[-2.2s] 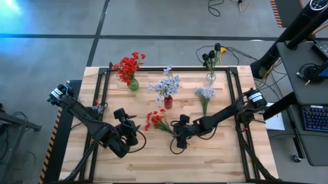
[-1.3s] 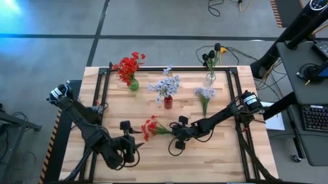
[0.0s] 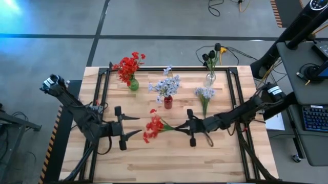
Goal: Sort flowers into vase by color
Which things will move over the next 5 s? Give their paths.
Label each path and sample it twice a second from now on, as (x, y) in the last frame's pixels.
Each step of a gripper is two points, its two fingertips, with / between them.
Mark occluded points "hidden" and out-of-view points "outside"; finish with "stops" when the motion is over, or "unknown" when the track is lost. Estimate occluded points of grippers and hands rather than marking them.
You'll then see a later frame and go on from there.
red flower bouquet: (157, 127) (164, 132) (161, 137) (152, 144) (147, 140) (146, 139) (147, 137) (148, 134) (144, 123) (135, 108) (128, 99)
robot's left gripper: (140, 120)/(141, 130) (140, 121)/(142, 131) (153, 123)/(155, 133) (160, 127)/(162, 137) (161, 131)/(162, 139) (161, 129)/(163, 137) (162, 130)/(162, 131) (161, 127)/(161, 127) (156, 120)/(156, 121) (142, 104)/(142, 104) (135, 93)/(135, 93)
robot's right gripper: (175, 129)/(175, 129) (177, 131)/(177, 131) (170, 132)/(170, 132) (161, 137)/(161, 137) (159, 134)/(159, 134) (159, 134)/(159, 134) (159, 133)/(158, 132) (159, 133)/(159, 129) (164, 133)/(163, 125) (177, 126)/(177, 119) (180, 114)/(181, 106)

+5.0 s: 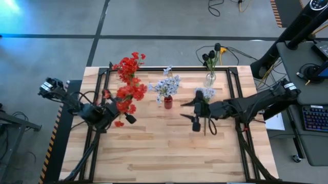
red flower bouquet: (128, 99) (126, 91) (122, 88) (123, 83) (124, 78) (125, 72) (127, 71) stops
robot's left gripper: (135, 93)/(135, 93) (134, 85)/(134, 85) (131, 85)/(131, 85) (132, 85)/(132, 85) (133, 82)/(133, 82) (130, 75)/(130, 75) stops
robot's right gripper: (180, 114)/(181, 106) (180, 105)/(182, 98) (180, 105)/(182, 97) (180, 103)/(182, 96) stops

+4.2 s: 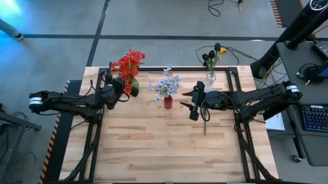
robot's left gripper: (130, 73)/(130, 73) (130, 74)/(130, 74) (130, 74)/(130, 74) (128, 73)/(132, 75) (127, 72)/(133, 75) (127, 74)/(135, 78) (123, 74)/(134, 79) (125, 75)/(135, 81) (125, 77)/(135, 83) (125, 84)/(135, 90) (131, 93)/(137, 101)

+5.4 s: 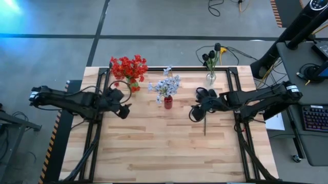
pale blue flower bouquet: (205, 102) (205, 102) (205, 102) (205, 102) (205, 102) (203, 102) (200, 101) (196, 99) (190, 102) (182, 106) (183, 108)
robot's left gripper: (125, 96)/(131, 104) (122, 92)/(128, 101) (125, 89)/(131, 100) (128, 91)/(134, 102) (128, 91)/(135, 102) (128, 91)/(135, 102) (130, 92)/(136, 103) (131, 91)/(138, 102) stops
robot's right gripper: (191, 106)/(195, 101) (202, 109)/(207, 106) (205, 111)/(210, 108) (204, 113)/(210, 111) (201, 113)/(207, 111) (202, 114)/(207, 112) (203, 114)/(204, 114) (202, 112)/(202, 112) (196, 102)/(196, 102) (181, 108)/(181, 107) (177, 109)/(177, 108)

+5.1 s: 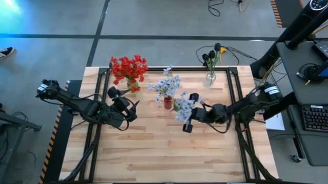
pale blue flower bouquet: (183, 108) (166, 117) (162, 109) (160, 106) (160, 105) (159, 102) (158, 100) (158, 99) (157, 101) (156, 104) (156, 105)
robot's left gripper: (131, 90)/(139, 100) (132, 91)/(140, 101) (132, 91)/(140, 101) (132, 91)/(140, 101) (132, 91)/(140, 101) (132, 91)/(140, 101) (132, 91)/(140, 101) (133, 92)/(141, 103) (138, 96)/(144, 107) (144, 97)/(150, 108) (153, 101)/(157, 113)
robot's right gripper: (175, 109)/(175, 108) (164, 110)/(164, 110) (163, 104)/(163, 104) (163, 101)/(164, 101) (163, 100)/(163, 100) (162, 100)/(163, 100) (162, 99)/(162, 99) (162, 98)/(162, 98) (162, 99)/(162, 98) (162, 101)/(163, 98) (163, 101)/(165, 96)

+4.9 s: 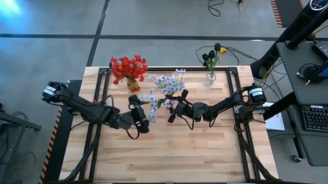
pale blue flower bouquet: (156, 104) (156, 106) (154, 102) (153, 101) (153, 101) (153, 101) (153, 101) (157, 99) (161, 97) (160, 95) (157, 96)
robot's left gripper: (152, 102)/(156, 113) (155, 97)/(160, 107) (157, 96)/(159, 101) (157, 98)/(158, 100) (157, 98)/(158, 99) (157, 98)/(158, 99) (157, 98)/(158, 99) (158, 98)/(159, 99) (161, 96)/(162, 97) (160, 94)/(162, 96) (155, 93)/(159, 100)
robot's right gripper: (163, 101)/(165, 96) (163, 102)/(165, 97) (163, 104)/(166, 99) (169, 109)/(171, 104) (177, 104)/(181, 97) (169, 104)/(174, 96) (166, 103)/(170, 95) stops

